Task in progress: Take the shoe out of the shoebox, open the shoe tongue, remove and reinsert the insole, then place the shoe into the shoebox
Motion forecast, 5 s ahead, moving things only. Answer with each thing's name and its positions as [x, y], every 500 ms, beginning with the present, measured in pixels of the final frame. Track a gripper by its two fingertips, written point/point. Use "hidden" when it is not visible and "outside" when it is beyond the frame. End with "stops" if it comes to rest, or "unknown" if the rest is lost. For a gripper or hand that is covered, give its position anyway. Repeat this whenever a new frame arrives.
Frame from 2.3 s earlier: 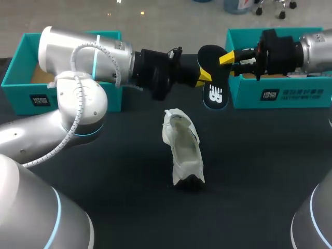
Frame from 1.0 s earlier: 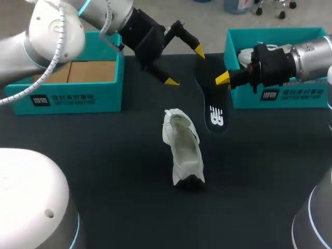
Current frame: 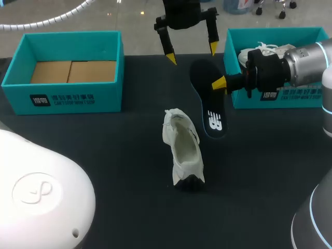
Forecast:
black insole with blue underside: [209, 98] [210, 96] [211, 95] [214, 95] [218, 94] [220, 90] [220, 86] [219, 82] [217, 76] [213, 77] [211, 77]
left gripper: [213, 56]/[176, 65] [218, 56]/[181, 61] [222, 55]/[185, 58] [222, 56]/[185, 63] [220, 59]/[184, 70] [211, 50]/[181, 68] [202, 53]/[180, 77] [198, 55]/[184, 80] [202, 61]/[196, 78] [208, 64]/[203, 77] [211, 69]/[208, 74]
right gripper: [213, 89]/[215, 92] [214, 88]/[216, 91] [215, 87]/[217, 91] [217, 87]/[219, 90] [221, 86]/[223, 89] [224, 82]/[226, 85] [224, 77]/[226, 81] [224, 73]/[226, 77] [221, 68]/[223, 71] [216, 68]/[218, 72] [214, 68]/[217, 73]

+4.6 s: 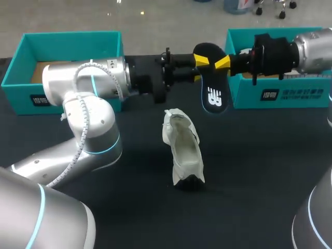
black insole with blue underside: [212, 77] [211, 77] [209, 79] [209, 80] [209, 80] [209, 80] [209, 80] [209, 80] [210, 82] [209, 88] [201, 94]
left gripper: [209, 64]/[204, 77] [211, 70]/[209, 74] [209, 71]/[207, 75] [209, 72]/[206, 75] [209, 72]/[206, 75] [209, 72]/[206, 75] [209, 72]/[206, 75] [209, 72]/[206, 75] [210, 73]/[207, 77] [209, 81]/[207, 84] [203, 92]/[202, 95]
right gripper: [215, 68]/[217, 72] [214, 68]/[216, 73] [224, 61]/[227, 81] [231, 57]/[234, 86] [243, 62]/[246, 89] [270, 72]/[275, 95] [288, 83]/[298, 104] [295, 91]/[307, 112] stops

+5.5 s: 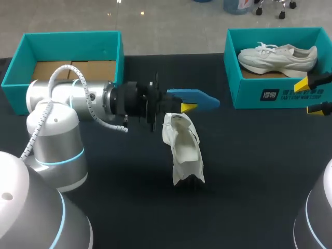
black insole with blue underside: [193, 101] [191, 114] [190, 127] [188, 140] [182, 140] [177, 140] [176, 139] [177, 139] [180, 138] [184, 139] [185, 141]
left gripper: [197, 103]/[198, 105] [195, 116]/[195, 118] [192, 129]/[193, 131] [190, 142]/[190, 144] [183, 142]/[183, 145] [177, 142]/[177, 144] [175, 141]/[176, 143] [176, 140]/[177, 142] [180, 139]/[180, 142] [183, 141]/[184, 143] [185, 142]/[185, 145]

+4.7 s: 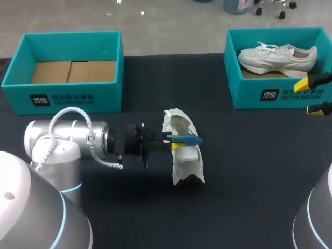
black insole with blue underside: [185, 140] [185, 142] [184, 143] [184, 144] [184, 144] [184, 146] [185, 147] [185, 148] [184, 146] [185, 142] [186, 142]

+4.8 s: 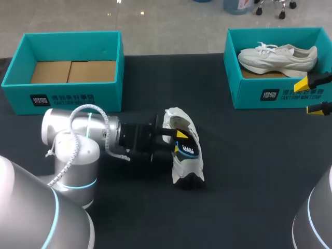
left gripper: [188, 137]/[186, 150] [185, 144]/[184, 148] [186, 142]/[185, 146] [188, 138]/[185, 151] [186, 143]/[184, 148] [186, 144]/[185, 149] [187, 145]/[185, 149] [186, 141]/[184, 149] [186, 142]/[183, 151] [185, 146]/[184, 150] [185, 146]/[183, 153]

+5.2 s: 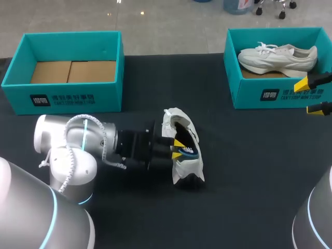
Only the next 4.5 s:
left gripper: [185, 147]/[183, 155] [187, 149]/[186, 154] [184, 136]/[182, 155] [184, 140]/[183, 146] [183, 139]/[182, 141] [180, 135]/[179, 137] [178, 135]/[177, 137] [177, 140]/[175, 142] [179, 143]/[177, 144] [183, 150]/[182, 151]

